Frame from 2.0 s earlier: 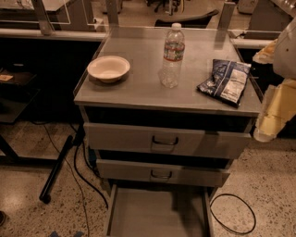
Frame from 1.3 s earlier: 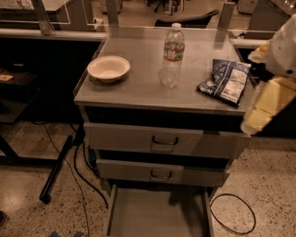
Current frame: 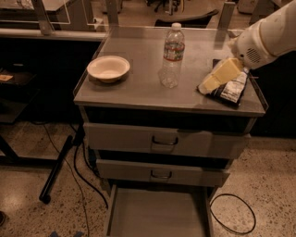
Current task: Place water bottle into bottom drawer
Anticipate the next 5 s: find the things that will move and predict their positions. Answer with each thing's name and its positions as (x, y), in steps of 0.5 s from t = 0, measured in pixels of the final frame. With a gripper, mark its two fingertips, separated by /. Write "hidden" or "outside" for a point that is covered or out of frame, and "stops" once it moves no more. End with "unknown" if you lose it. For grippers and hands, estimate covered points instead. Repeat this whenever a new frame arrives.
robot gripper with yellow fingers: (201, 90)/(228, 44) (185, 80)/(215, 40) (179, 76)/(210, 39) (179, 75)/(207, 41) (172, 68)/(197, 36) (169, 69)/(193, 37) (162, 73)/(185, 40) (160, 72)/(180, 43) (163, 68)/(172, 51) (163, 65)/(170, 53) (167, 66)/(173, 54)

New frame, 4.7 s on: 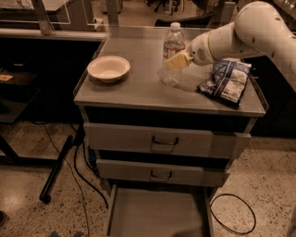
clear plastic water bottle: (173, 56) (178, 57) (183, 58) (188, 67) (188, 66) (194, 87) (197, 102) (197, 114) (190, 137) (181, 159) (175, 166)
robot gripper with yellow fingers: (164, 65)/(170, 53) (169, 66)/(174, 54) (174, 68)/(179, 55) (179, 76)/(183, 61) (179, 76)/(183, 61) (182, 97)/(187, 79) (184, 113)/(189, 94) (184, 124)/(189, 105) (178, 145)/(183, 128) (170, 165)/(175, 151) (164, 170)/(169, 157)

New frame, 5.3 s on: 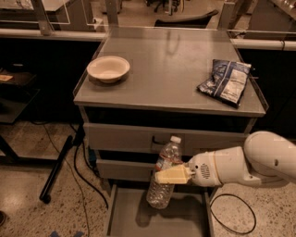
clear plastic water bottle: (166, 174) (160, 179) (156, 186) (151, 206) (149, 213) (150, 215) (151, 218) (152, 218) (155, 216) stops
robot gripper with yellow fingers: (155, 177)/(160, 166) (151, 182)/(156, 172) (148, 187)/(152, 179) (143, 206)/(148, 199) (142, 213)/(146, 207) (142, 215)/(146, 210) (145, 217)/(147, 214) (146, 216)/(148, 214) (150, 213)/(151, 214) (153, 210)/(152, 214) (151, 209)/(151, 214)

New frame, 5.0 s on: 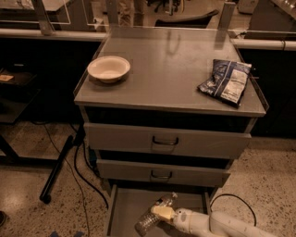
clear plastic water bottle: (155, 215) (153, 211) (152, 212) (151, 214) (149, 214) (148, 214) (147, 213) (147, 214) (147, 216) (147, 217) (147, 219)
robot gripper with yellow fingers: (151, 209)/(151, 214) (148, 205)/(148, 210) (148, 206)/(148, 212) (146, 209)/(145, 215) (145, 209)/(144, 215) (143, 209)/(143, 214) (142, 208)/(142, 214) (143, 210)/(143, 215) (142, 212)/(142, 217) (142, 214)/(142, 219) (142, 216)/(143, 221)

